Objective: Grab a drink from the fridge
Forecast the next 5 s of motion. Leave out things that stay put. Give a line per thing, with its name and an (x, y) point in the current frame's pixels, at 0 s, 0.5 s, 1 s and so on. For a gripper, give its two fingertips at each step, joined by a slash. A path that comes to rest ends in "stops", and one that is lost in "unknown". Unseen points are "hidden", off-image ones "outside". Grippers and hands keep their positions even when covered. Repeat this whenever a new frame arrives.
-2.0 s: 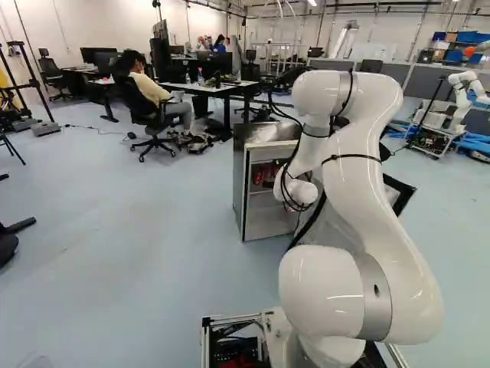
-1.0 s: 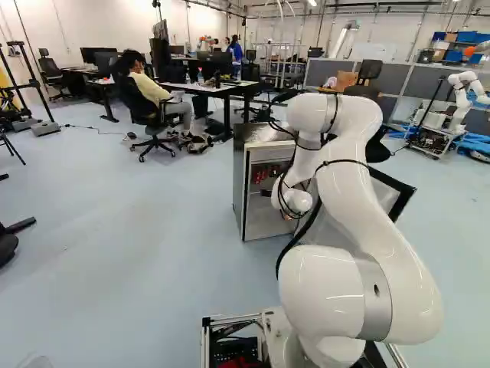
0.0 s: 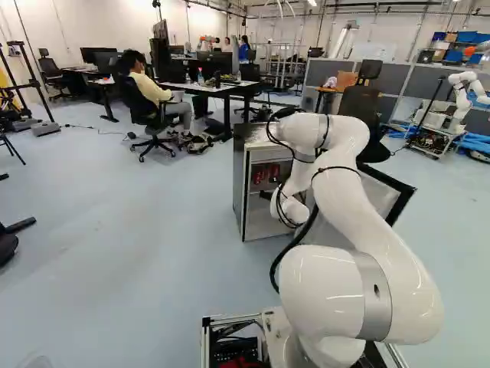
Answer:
robot's right gripper: (261, 190)/(282, 189) (261, 187)/(282, 186) (260, 185)/(280, 183) (257, 184)/(276, 181) (255, 182)/(274, 178) (255, 182)/(273, 178) (254, 185)/(273, 180) (253, 185)/(271, 180) (254, 184)/(269, 180) stops

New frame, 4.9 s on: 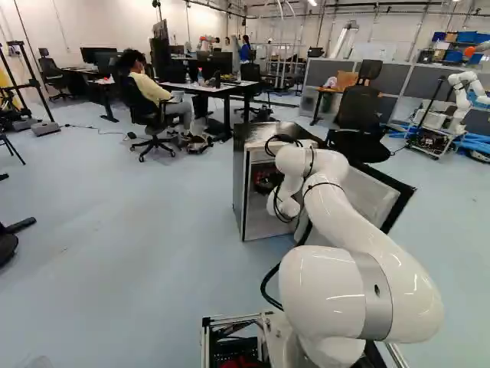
red soda can: (257, 177) (257, 177) (257, 177) (257, 177) (257, 177) (258, 176) (259, 175) (261, 175) (266, 175) (271, 177) (274, 177)
robot's right gripper: (254, 183)/(268, 179) (252, 181)/(265, 177) (250, 179)/(263, 174) (249, 179)/(263, 174) (252, 177)/(259, 175) (253, 175)/(259, 173) (254, 178)/(260, 176) (256, 182)/(263, 180) (260, 182)/(267, 180) (265, 182)/(272, 181) (268, 180)/(276, 179)

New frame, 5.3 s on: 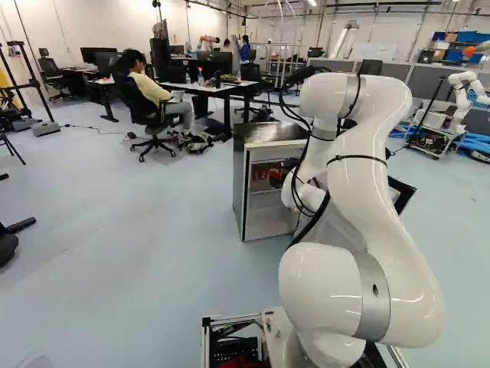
red soda can: (276, 177) (279, 176) (282, 172) (286, 168) (286, 166) hidden hidden hidden hidden hidden hidden
robot's right gripper: (269, 177)/(277, 176) (271, 174)/(279, 173) (276, 171)/(285, 170) (279, 166)/(289, 165) (279, 164)/(288, 163) (277, 162)/(287, 162) (276, 159)/(286, 159) (273, 152)/(284, 153) (270, 142)/(280, 142) (268, 133)/(278, 133) (270, 130)/(279, 130)

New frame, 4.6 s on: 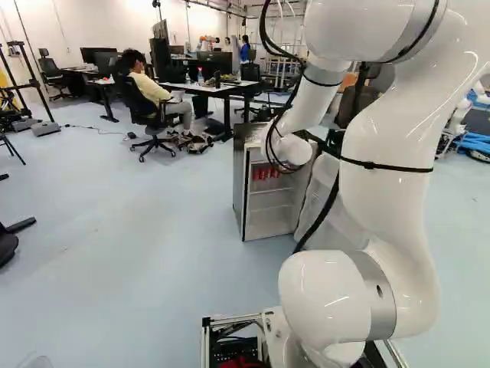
robot's right gripper: (268, 132)/(278, 132) (270, 129)/(279, 129) (273, 126)/(282, 127) (275, 125)/(283, 126) (274, 128)/(283, 129) (270, 129)/(287, 129) (267, 130)/(292, 130) (271, 132)/(296, 134) (284, 135)/(311, 138) (298, 134)/(326, 140) (310, 133)/(339, 141)

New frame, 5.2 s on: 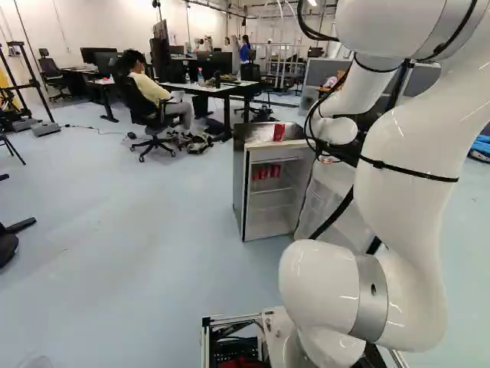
robot's right gripper: (314, 134)/(343, 141) (324, 135)/(353, 144) (333, 136)/(362, 148) (340, 138)/(369, 152) (346, 138)/(374, 155) (351, 141)/(376, 160) (360, 141)/(385, 160) (363, 142)/(387, 161) (362, 145)/(386, 164) (360, 153)/(383, 173) (357, 157)/(379, 176)

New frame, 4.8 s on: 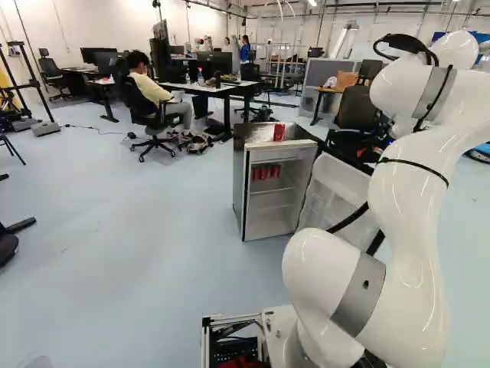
mini fridge door: (348, 209) (348, 209) (348, 209) (348, 209) (347, 209) (344, 210) (339, 211) (331, 213) (321, 214) (310, 215) (301, 215)
robot's right gripper: (357, 157)/(379, 176) (357, 157)/(379, 177) (356, 158)/(379, 178) (355, 160)/(378, 180) (353, 162)/(376, 183) (351, 164)/(375, 186) (347, 166)/(371, 188) (341, 167)/(365, 189) (334, 168)/(358, 189) (327, 168)/(351, 190) (320, 169)/(345, 190)

